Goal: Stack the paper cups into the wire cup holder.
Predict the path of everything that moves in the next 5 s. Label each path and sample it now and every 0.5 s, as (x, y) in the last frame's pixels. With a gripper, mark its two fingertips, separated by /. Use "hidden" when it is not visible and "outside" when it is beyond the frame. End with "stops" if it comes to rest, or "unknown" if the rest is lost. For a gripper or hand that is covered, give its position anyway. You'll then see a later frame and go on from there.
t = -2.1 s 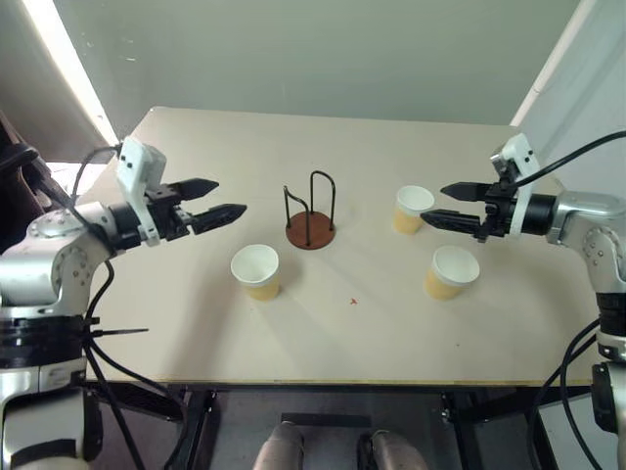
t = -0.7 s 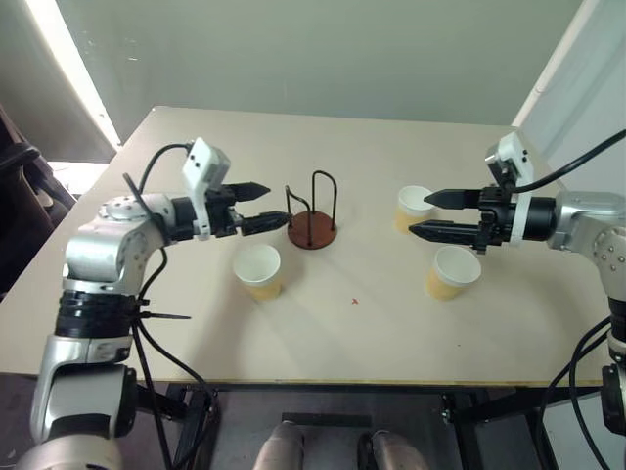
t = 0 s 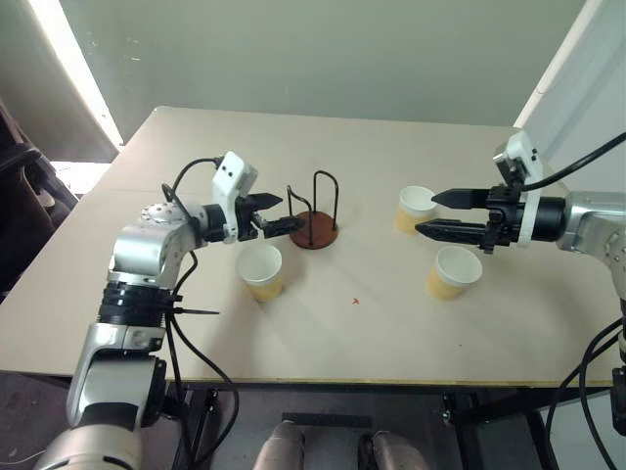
wire cup holder with wooden base: (313, 217) (313, 217) (313, 217) (317, 217) (343, 230) (381, 255) (384, 265) (386, 276) (386, 276) (384, 276) (377, 275)
yellow paper cup: (259, 272) (259, 272) (259, 272) (262, 272) (267, 271) (271, 273) (271, 276) (272, 279) (270, 280) (266, 281) (259, 282)
yellow paper cup: (454, 272) (454, 272) (454, 272) (457, 273) (462, 274) (467, 275) (467, 275) (467, 275) (467, 275) (465, 274) (459, 271)
left gripper: (284, 200)/(305, 222) (291, 203)/(314, 224) (307, 202)/(325, 220) (316, 206)/(325, 215) (341, 220)/(345, 224) (377, 242)/(379, 246) (377, 256)/(377, 276) (377, 269)/(374, 306) (357, 257)/(356, 295) (339, 230)/(339, 267) (324, 170)/(334, 206)
right gripper: (430, 199)/(415, 227) (432, 199)/(416, 226) (434, 198)/(416, 226) (433, 200)/(416, 228) (455, 211)/(437, 240) (488, 224)/(468, 254) (477, 235)/(460, 268) (466, 246)/(452, 283) (454, 238)/(444, 278) (445, 218)/(435, 258) (429, 183)/(419, 220)

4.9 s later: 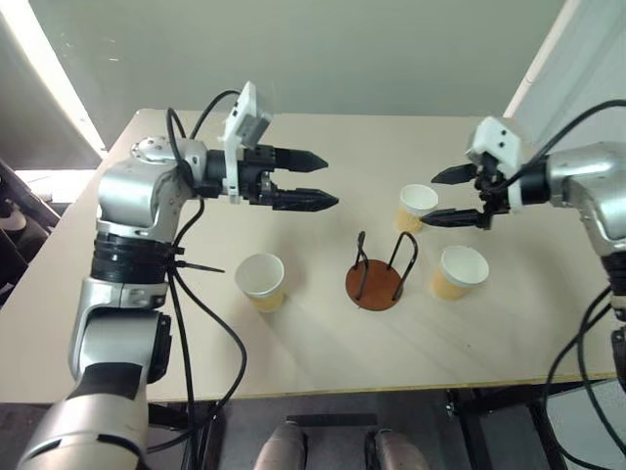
wire cup holder with wooden base: (377, 275) (377, 275) (377, 275) (375, 274) (372, 270) (368, 266) stops
yellow paper cup: (416, 208) (416, 208) (416, 208) (410, 208) (396, 214) (381, 220) (384, 219) (380, 234) (371, 260) stops
yellow paper cup: (459, 271) (459, 271) (459, 271) (458, 271) (455, 270) (452, 269) (451, 268) stops
left gripper: (329, 164)/(339, 201) (303, 191)/(312, 229) (304, 190)/(313, 228) (302, 191)/(311, 229) (295, 195)/(305, 233) (289, 199)/(299, 236) (288, 200)/(297, 237) (288, 200)/(297, 237) (284, 205)/(288, 247) (269, 228)/(262, 278) (246, 264)/(235, 317)
right gripper: (430, 181)/(420, 218) (422, 189)/(415, 226) (415, 201)/(411, 223) (410, 210)/(406, 220) (403, 218)/(399, 230) (396, 226)/(392, 239) (398, 228)/(395, 240) (385, 222)/(390, 248) (366, 209)/(379, 261) (374, 197)/(382, 253) (391, 194)/(404, 248)

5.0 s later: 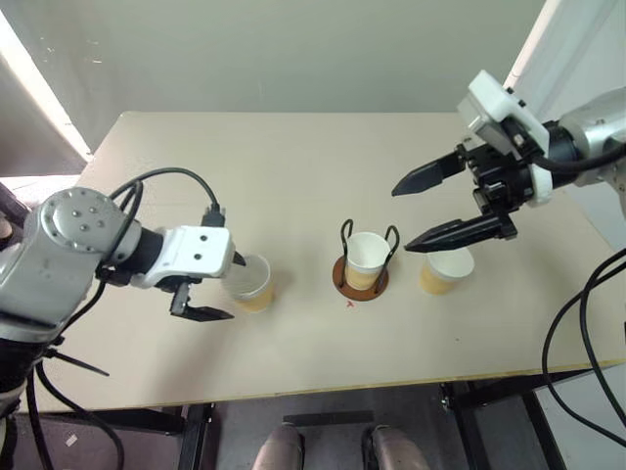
yellow paper cup: (248, 283) (248, 283) (246, 284) (292, 243) (338, 202) (374, 192) (379, 216) (379, 238) (379, 254) stops
left gripper: (246, 264)/(235, 317) (244, 269)/(233, 319) (244, 293)/(242, 312) (287, 248)/(289, 268) (330, 203)/(336, 223) (363, 189)/(371, 210) (370, 214)/(374, 232) (375, 233)/(372, 253) (395, 220)/(371, 258) (371, 181)/(357, 231) (312, 187)/(303, 235)
right gripper: (391, 194)/(404, 248) (395, 194)/(407, 247) (393, 199)/(406, 252) (409, 198)/(417, 250) (424, 198)/(428, 249) (439, 193)/(439, 243) (444, 192)/(440, 243) (444, 191)/(439, 242) (451, 197)/(446, 248) (471, 225)/(466, 273) (473, 250)/(475, 296)

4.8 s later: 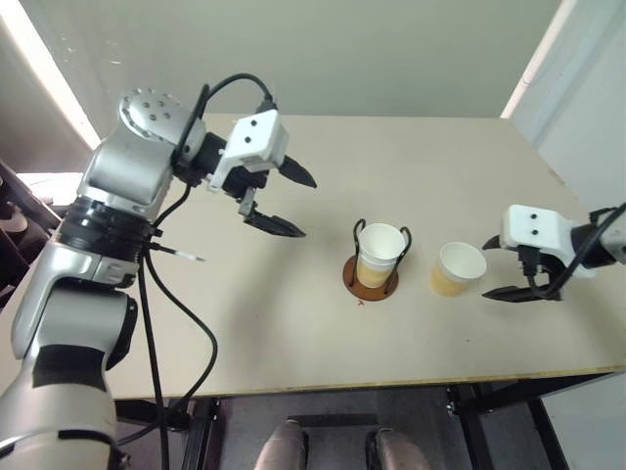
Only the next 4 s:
yellow paper cup: (458, 269) (455, 268) (452, 265) (438, 242) (406, 226) (381, 227) (372, 242) stops
left gripper: (317, 187)/(306, 235) (305, 187)/(298, 236) (300, 189)/(293, 237) (293, 193)/(288, 240) (291, 195)/(286, 242) (290, 196)/(285, 243) (287, 192)/(286, 239) (267, 182)/(281, 221) (243, 173)/(269, 202)
right gripper: (482, 248)/(482, 295) (459, 253)/(464, 297) (457, 263)/(455, 283) (444, 245)/(440, 256) (416, 233)/(413, 244) (390, 233)/(393, 246) (366, 199)/(371, 235) (413, 177)/(397, 208) (456, 182)/(426, 199)

